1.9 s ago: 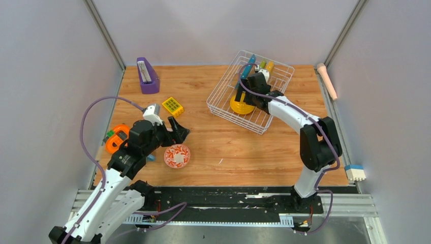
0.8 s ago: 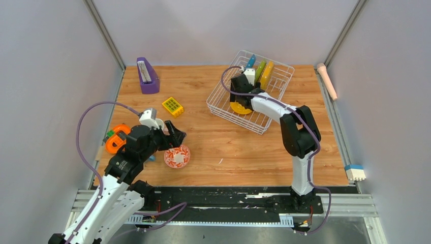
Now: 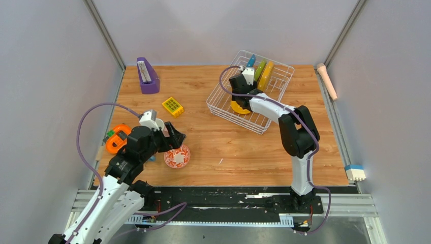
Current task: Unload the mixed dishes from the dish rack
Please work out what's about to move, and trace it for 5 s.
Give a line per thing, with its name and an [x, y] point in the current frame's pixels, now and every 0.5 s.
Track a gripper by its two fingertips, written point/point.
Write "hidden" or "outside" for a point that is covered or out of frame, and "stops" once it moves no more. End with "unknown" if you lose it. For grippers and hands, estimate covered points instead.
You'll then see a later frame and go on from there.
yellow bowl: [242, 104] [244, 103] [243, 103] [245, 102] [240, 101] [235, 107] [231, 113] [226, 119] [219, 126] [212, 132] [206, 139]
robot's left gripper: [168, 138]/[184, 135] [169, 138]/[186, 134] [173, 136]/[188, 133] [175, 133]/[190, 131] [184, 126]/[198, 125] [204, 114]/[214, 114] [216, 110]/[221, 112] [221, 114]/[221, 114] [213, 116]/[213, 116] [198, 130]/[198, 130] [195, 140]/[195, 140]
robot's right gripper: [240, 95]/[251, 97] [243, 94]/[254, 95] [242, 93]/[254, 95] [248, 92]/[257, 96] [244, 90]/[247, 95] [238, 98]/[238, 104] [229, 108]/[228, 114] [227, 105]/[227, 109] [235, 99]/[239, 108] [258, 109]/[271, 116] [268, 110]/[284, 117]

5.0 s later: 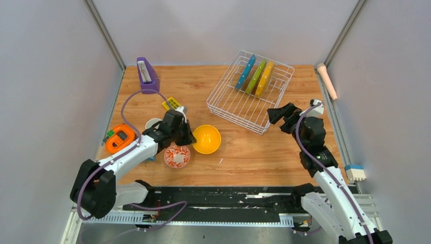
yellow bowl: [206, 139] [203, 136] [198, 137] stops
robot's left gripper: [195, 141]/[195, 141] [191, 138]/[191, 138] [186, 139]/[186, 139] [184, 139]/[188, 138] [182, 139]/[192, 137] [179, 136]/[196, 133] [179, 133]/[197, 131] [176, 134]/[193, 134] stops
robot's right gripper: [269, 109]/[284, 117] [268, 110]/[283, 117] [271, 109]/[287, 117] [272, 109]/[288, 117] [273, 109]/[288, 118] [274, 109]/[290, 119] [269, 111]/[285, 119] [263, 78]/[278, 87] [266, 64]/[279, 71] [265, 67]/[276, 72] [266, 70]/[274, 74]

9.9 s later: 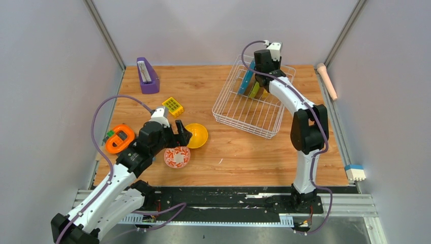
yellow dotted plate: [269, 80] [269, 77] [270, 73] hidden hidden [273, 65] [254, 85] [236, 124] [232, 150] [229, 159] [224, 157]
robot's right gripper: [274, 71]/[278, 72] [275, 69]/[279, 70] [277, 64]/[281, 64] [277, 62]/[282, 62] [286, 47]/[291, 48] [285, 58]/[290, 59] [269, 71]/[274, 72] [241, 116]/[243, 116] [232, 142]/[235, 143] [236, 151]/[239, 152] [234, 150]/[238, 152]

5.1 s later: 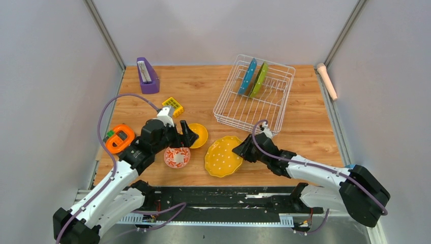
robot's right gripper: [234, 150]/[237, 152] [233, 154]/[239, 158] [231, 152]/[244, 159] [234, 154]/[251, 158] [233, 142]/[251, 139] [254, 98]/[272, 105] [256, 79]/[272, 85] [257, 77]/[268, 81] [261, 78]/[266, 79] [262, 77]/[266, 78] [262, 72]/[266, 73]

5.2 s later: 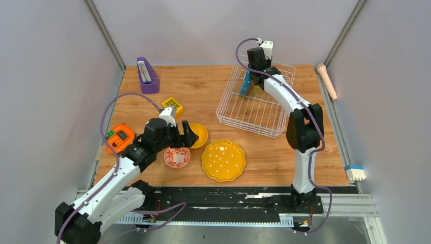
green dotted plate: [259, 77] [262, 72] [268, 73] [264, 96] [243, 125] [233, 150] [234, 157] [233, 159] [228, 160] [224, 160] [224, 160]
robot's right gripper: [263, 70]/[267, 71] [266, 66]/[270, 67] [273, 69]/[278, 70] [278, 89]/[282, 90] [246, 121]/[248, 121] [234, 150]/[236, 149] [239, 151]/[242, 151] [236, 153]/[242, 154] [237, 154]/[247, 156] [233, 150]/[248, 153] [232, 131]/[248, 130]

